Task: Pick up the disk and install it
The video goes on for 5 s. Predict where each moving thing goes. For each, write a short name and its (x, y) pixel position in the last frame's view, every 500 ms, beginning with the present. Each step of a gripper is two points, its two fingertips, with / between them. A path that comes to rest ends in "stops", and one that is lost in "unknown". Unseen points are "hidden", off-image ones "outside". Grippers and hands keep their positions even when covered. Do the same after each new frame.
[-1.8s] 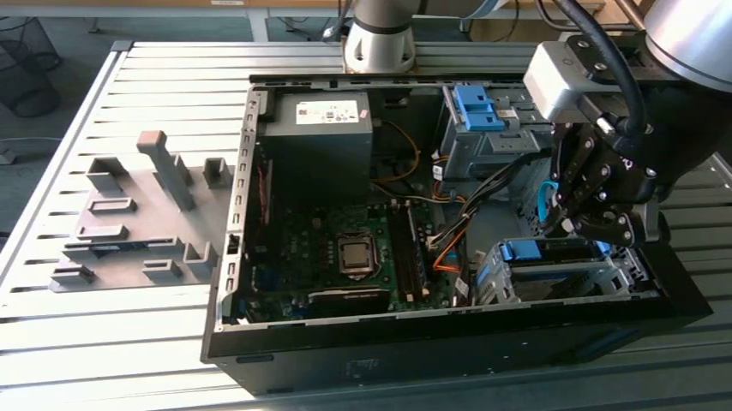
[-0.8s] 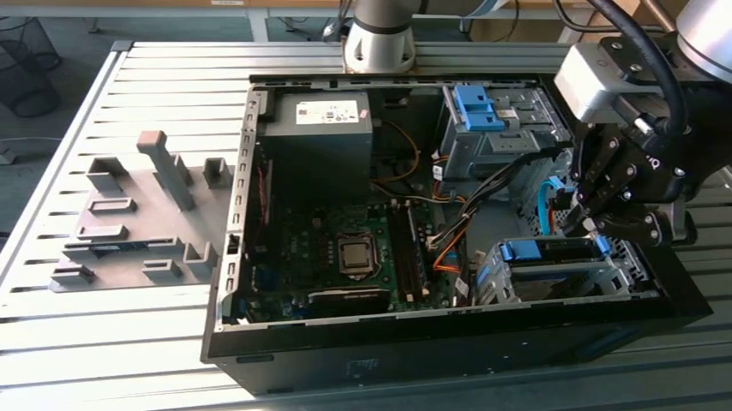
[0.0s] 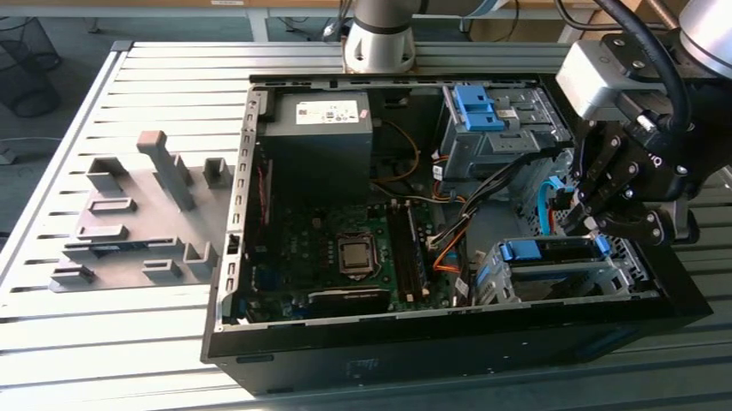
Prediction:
gripper: (573, 228)/(573, 228) (573, 228)/(574, 228) (588, 227)/(588, 228) (599, 226)/(599, 227) (595, 217)/(595, 218) (593, 212)/(594, 212) (589, 211)/(590, 212) (583, 205)/(590, 218) (578, 200)/(587, 217) stops

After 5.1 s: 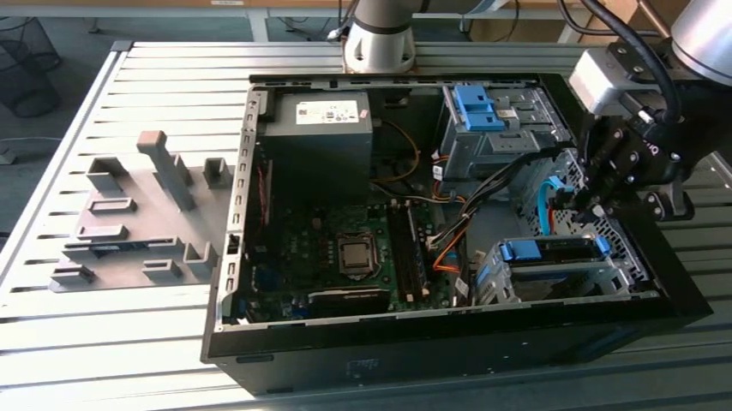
gripper: (577, 205)/(585, 221) (579, 211)/(582, 216) (575, 217)/(578, 222) (576, 223)/(578, 228) (572, 226)/(574, 231) (571, 230)/(573, 235) stops

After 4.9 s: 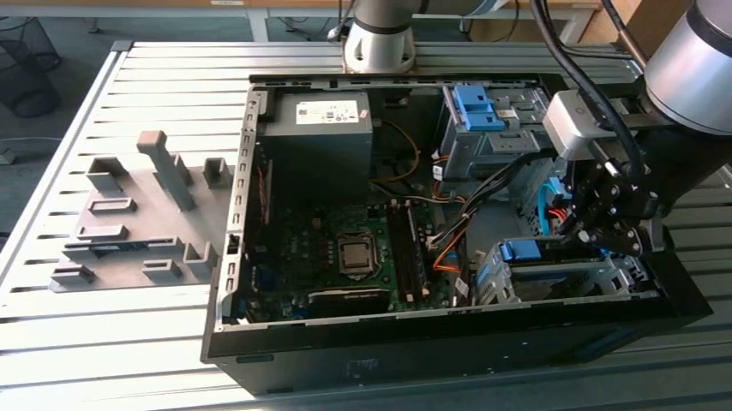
gripper: (568, 233)/(570, 239) (566, 235)/(568, 240) (565, 236)/(567, 241) (568, 231)/(571, 238) (572, 222)/(577, 234) (575, 228)/(575, 228) (575, 228)/(575, 228) (575, 228)/(575, 228) (575, 228)/(575, 228) (570, 228)/(570, 229) (555, 229)/(555, 230)

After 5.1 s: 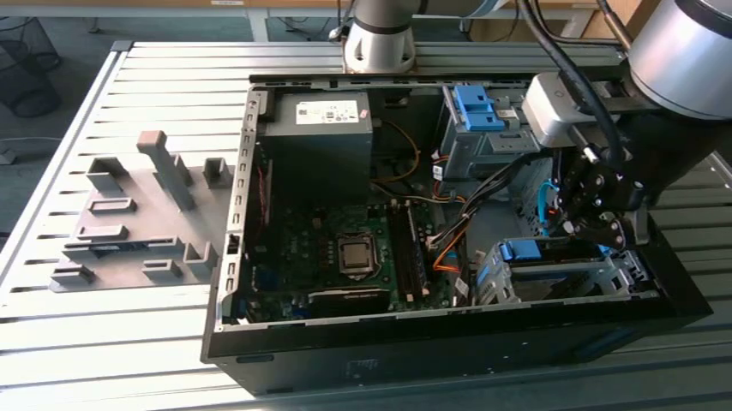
gripper: (555, 229)/(555, 230) (561, 222)/(561, 223) (569, 211)/(569, 211) (569, 200)/(569, 201) (568, 194)/(568, 194) (564, 186)/(565, 189) (560, 181)/(566, 192) (558, 187)/(564, 199) (555, 193)/(561, 204) (558, 199)/(560, 204) (562, 210)/(565, 216)

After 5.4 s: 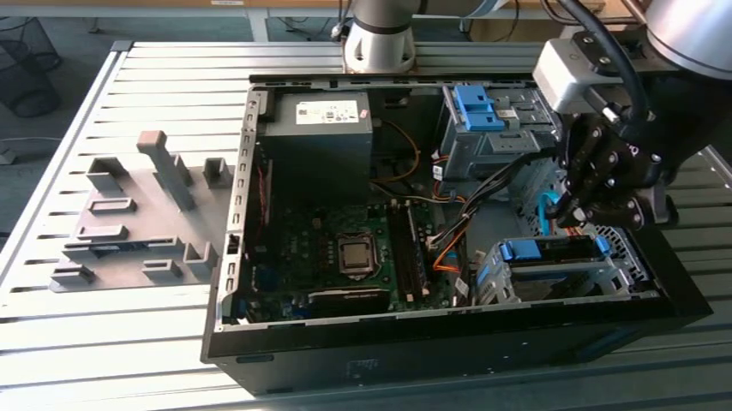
gripper: (562, 215)/(565, 220) (560, 216)/(562, 222) (559, 221)/(561, 226) (556, 227)/(558, 232) stops

